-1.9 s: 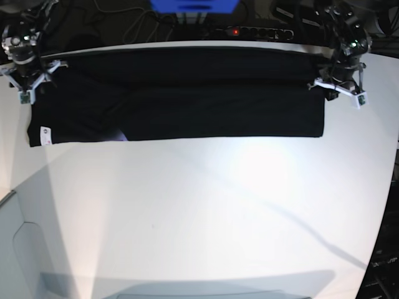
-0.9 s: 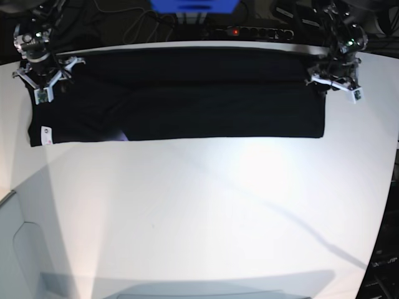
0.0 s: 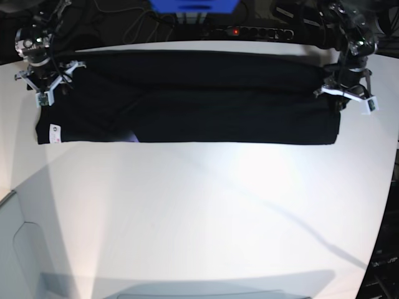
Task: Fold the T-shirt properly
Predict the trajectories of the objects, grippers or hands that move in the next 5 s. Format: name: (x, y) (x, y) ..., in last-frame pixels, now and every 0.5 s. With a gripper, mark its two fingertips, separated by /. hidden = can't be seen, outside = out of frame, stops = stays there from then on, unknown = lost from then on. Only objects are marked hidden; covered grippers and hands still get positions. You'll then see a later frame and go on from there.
black T-shirt with sun print: (185, 98) (167, 97) (148, 98) (142, 97) (140, 97) (140, 97) (140, 98) (139, 100) (138, 101) (145, 102) (171, 101)
robot's left gripper: (337, 109)/(334, 110) (268, 115)/(265, 115) (184, 110)/(182, 109) (155, 103)/(153, 101) (157, 108)/(146, 99) (177, 107)/(166, 95) (265, 127)/(251, 122) (295, 127)/(282, 126) (294, 121)/(282, 121) (293, 121)/(280, 121) (273, 120)/(260, 119)
robot's right gripper: (68, 92)/(52, 95) (68, 91)/(52, 94) (68, 91)/(52, 94) (68, 91)/(52, 94) (68, 92)/(52, 94) (63, 99)/(47, 101) (55, 99)/(37, 98) (55, 105)/(42, 104) (50, 110)/(48, 110) (82, 126)/(79, 127) (171, 105)/(168, 107)

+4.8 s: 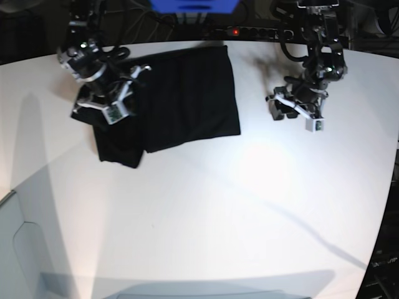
black T-shirt with sun print: (161, 102) (186, 101) (199, 99) (205, 97) stops
robot's left gripper: (287, 117)/(275, 117) (255, 124)/(243, 124) (255, 124)/(243, 123) (290, 119)/(278, 119) (322, 106)/(310, 109) (341, 106)/(329, 110) (356, 107)/(346, 111) (356, 103)/(343, 109) (340, 102)/(324, 109) (265, 118)/(245, 119) (247, 114)/(239, 115)
robot's right gripper: (134, 113)/(132, 114) (193, 109)/(191, 111) (238, 93)/(236, 96) (232, 93)/(230, 96) (240, 96)/(230, 111) (212, 104)/(199, 119) (238, 60)/(232, 79) (232, 88)/(224, 105) (250, 67)/(245, 85) (185, 130)/(172, 146) (181, 131)/(167, 146)

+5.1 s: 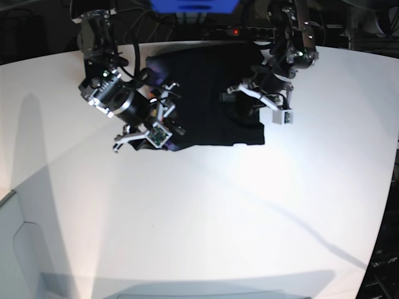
black T-shirt with sun print: (206, 97) (218, 92) (226, 91) (228, 94) (230, 98) (230, 99) (229, 99) (228, 100) (219, 107) (183, 114) (153, 114)
robot's left gripper: (243, 113)/(242, 113) (259, 102)/(258, 102) (266, 89)/(265, 89) (275, 85)/(263, 86) (274, 103)/(263, 105) (292, 112)/(280, 114) (296, 107)/(278, 113) (270, 106)/(253, 111) (253, 119)/(249, 119) (200, 140)/(196, 137) (169, 155)/(167, 150)
robot's right gripper: (181, 131)/(167, 146) (181, 133)/(167, 148) (182, 132)/(168, 147) (182, 133)/(168, 147) (183, 137)/(169, 152) (182, 141)/(168, 156) (182, 141)/(169, 156) (182, 141)/(169, 156) (161, 154)/(145, 166) (98, 168)/(80, 173) (63, 151)/(46, 152)

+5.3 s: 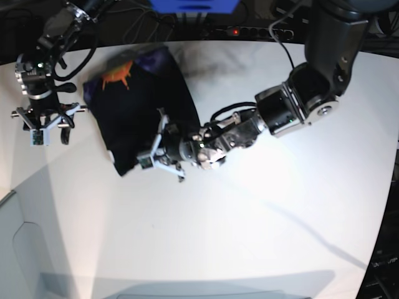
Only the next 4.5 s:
black T-shirt with sun print: (141, 110) (141, 110) (146, 110) (147, 110) (147, 110) stops
robot's left gripper: (153, 144)/(151, 139) (144, 153)/(144, 134) (147, 199)/(139, 179) (266, 201)/(247, 190) (326, 150)/(308, 146) (323, 136)/(304, 131) (316, 120)/(297, 114) (291, 53)/(286, 52) outside outside
robot's right gripper: (67, 142)/(50, 143) (70, 131)/(53, 132) (71, 131)/(54, 132) (72, 119)/(70, 119) (104, 101)/(103, 102) (111, 91)/(110, 92) (100, 96)/(99, 96) (67, 69)/(66, 69) (74, 18)/(73, 18) outside

